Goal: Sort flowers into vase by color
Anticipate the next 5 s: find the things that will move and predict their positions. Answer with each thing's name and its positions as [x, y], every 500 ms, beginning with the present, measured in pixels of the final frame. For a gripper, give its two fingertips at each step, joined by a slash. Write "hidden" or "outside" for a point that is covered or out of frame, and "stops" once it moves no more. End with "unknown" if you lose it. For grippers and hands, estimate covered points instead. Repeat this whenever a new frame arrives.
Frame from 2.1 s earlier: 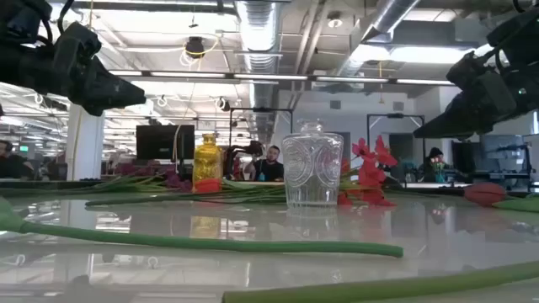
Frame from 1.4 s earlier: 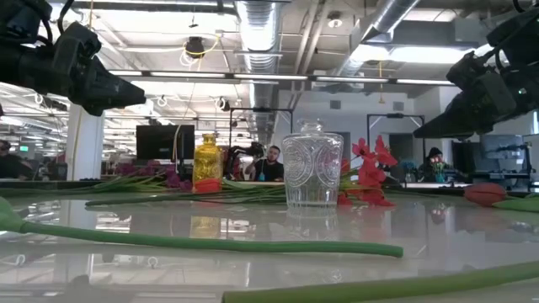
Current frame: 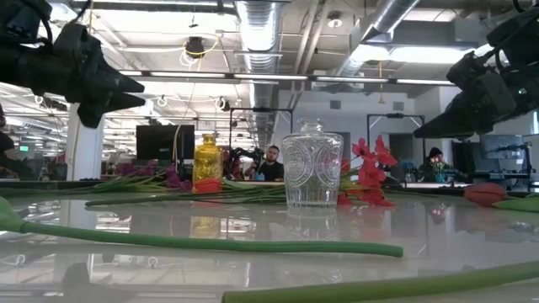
compact purple flower bunch: [364, 181] [364, 181] [364, 181] [364, 181] [364, 181] [364, 181] [354, 171] [288, 79] [249, 44] [233, 50] [216, 62]
robot's left gripper: [143, 103]/[143, 91] [145, 94]/[146, 84] [159, 93]/[161, 89] [174, 74]/[179, 73] [178, 88]/[183, 88] [177, 93]/[182, 93] stops
robot's right gripper: [416, 138]/[416, 138] [400, 80]/[399, 82] [385, 79]/[386, 82] [376, 116]/[381, 121] [365, 164]/[368, 164] [364, 193]/[365, 193] [357, 183]/[357, 183] [276, 89]/[276, 90] [236, 60]/[237, 61] [221, 74]/[222, 76] [211, 86]/[212, 88]

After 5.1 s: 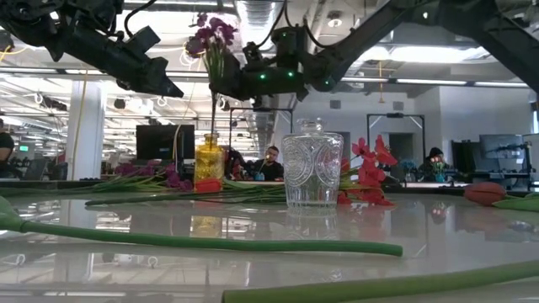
compact purple flower bunch: [213, 64] [209, 100] [205, 104] stops
tall purple flower bunch: [135, 181] [135, 181] [135, 181] [135, 181] [135, 180] [135, 146] [150, 93] [189, 10] [216, 3] [216, 3] [220, 18]
robot's left gripper: [176, 94]/[182, 95] [176, 94]/[182, 95] [146, 126]/[153, 127] [122, 168]/[130, 170] [111, 187]/[121, 190] [128, 156]/[129, 156] [134, 102]/[134, 102] [195, 6]/[194, 6] [217, 3]/[217, 3] outside [192, 28]/[191, 20]
robot's right gripper: [208, 86]/[210, 88] [209, 103]/[216, 109] [242, 109]/[247, 116] [258, 114]/[257, 127] [274, 110]/[269, 122] [277, 107]/[273, 119] [272, 101]/[267, 114] [258, 86]/[252, 98] [225, 26]/[217, 40] [205, 18]/[203, 26] [220, 46]/[219, 47]

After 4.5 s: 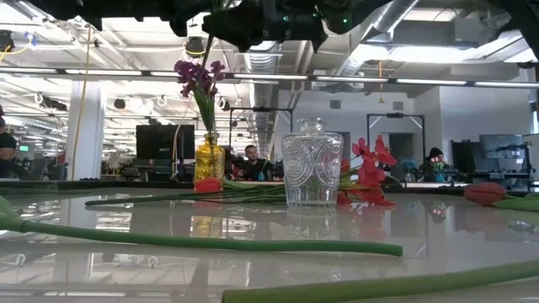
compact purple flower bunch: [205, 104] [205, 104] [205, 104] [205, 104] [210, 104] [215, 104] [220, 104] stops
tall purple flower bunch: [216, 3] [220, 18] [224, 33] [227, 47] [228, 61] [229, 75] [231, 81] [230, 86] [230, 89] stops
robot's left gripper: outside [192, 28]/[191, 20] [170, 78]/[172, 74] [163, 87]/[167, 84] [164, 86]/[167, 84] [163, 87]/[168, 84] [163, 87]/[168, 83] [163, 88]/[167, 85] [162, 89]/[167, 85] [168, 94]/[171, 87] [186, 99]/[187, 96]
robot's right gripper: [205, 18]/[203, 26] [220, 46]/[219, 47] [221, 46]/[221, 48] [214, 70]/[214, 71] [214, 88]/[215, 89] [214, 96]/[215, 97] [215, 102]/[216, 103] [220, 108]/[223, 113] [264, 111]/[266, 118] [323, 117]/[327, 127] [337, 118]/[344, 125]

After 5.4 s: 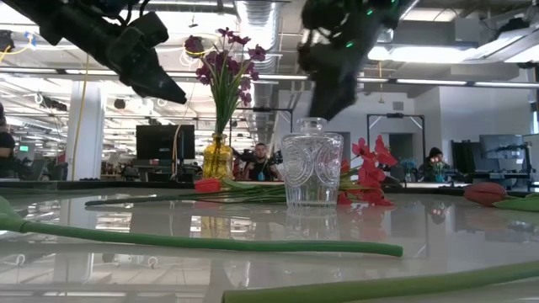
bright red tulip: [257, 188] [257, 188] [256, 187] [247, 160] [244, 49] [236, 3] [228, 11] [256, 69] [259, 128] [242, 160] [240, 175]
robot's left gripper: [185, 100]/[183, 95] [183, 96]/[181, 91] [182, 97]/[182, 92] [182, 97]/[182, 93] [181, 98]/[179, 94] [204, 50]/[201, 41] [200, 63]/[197, 55] [195, 75]/[192, 69] stops
robot's right gripper: [306, 121]/[313, 128] [275, 174]/[284, 176] [285, 200]/[293, 199] [269, 167]/[269, 167] [246, 58]/[246, 58] [234, 19]/[234, 19] [230, 23]/[230, 23] [293, 98]/[293, 99] [283, 149]/[283, 149] [294, 141]/[292, 139] [448, 132]/[453, 132]

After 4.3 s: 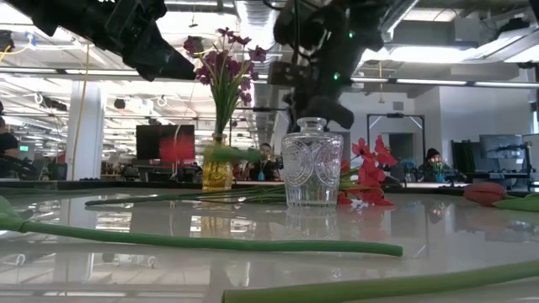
bright red tulip: [243, 155] [240, 170] [238, 185] [237, 190] stops
dark pink tulip: [518, 201] [518, 201] [518, 201] [518, 201] [502, 197] [436, 139] hidden hidden [238, 2] stops
robot's left gripper: [195, 76]/[193, 70] [194, 79]/[191, 73] [194, 75]/[189, 70] [194, 75]/[189, 70] [196, 72]/[191, 67] [198, 67]/[194, 60] [222, 31]/[216, 18] [238, 28]/[233, 14] [238, 22]/[236, 8] [237, 9]/outside [247, 4]/outside
robot's right gripper: [286, 155]/[285, 153] [392, 127]/[394, 128] outside outside outside [429, 125]/[429, 125] outside outside outside outside outside

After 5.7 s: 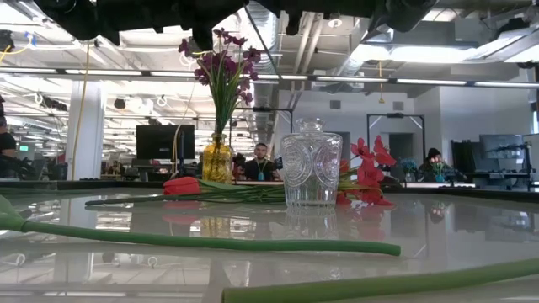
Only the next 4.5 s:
dark pink tulip: [243, 3] [220, 2] [172, 11] [178, 29] [196, 46] [195, 45] [205, 74] [212, 103] [208, 103] [206, 103]
robot's left gripper: outside [212, 20]/[212, 20] [180, 32]/[180, 32] [186, 51]/[186, 51] [205, 65]/[205, 65] [203, 65]/[203, 65] [212, 86]/[212, 86] [215, 117]/[215, 117] [207, 109]/[211, 106] [181, 115]/[187, 110]
robot's right gripper: outside [264, 1]/[266, 17] [274, 11]/[275, 27] [278, 35]/[280, 49] [281, 40]/[282, 53] [282, 45]/[284, 57] stops

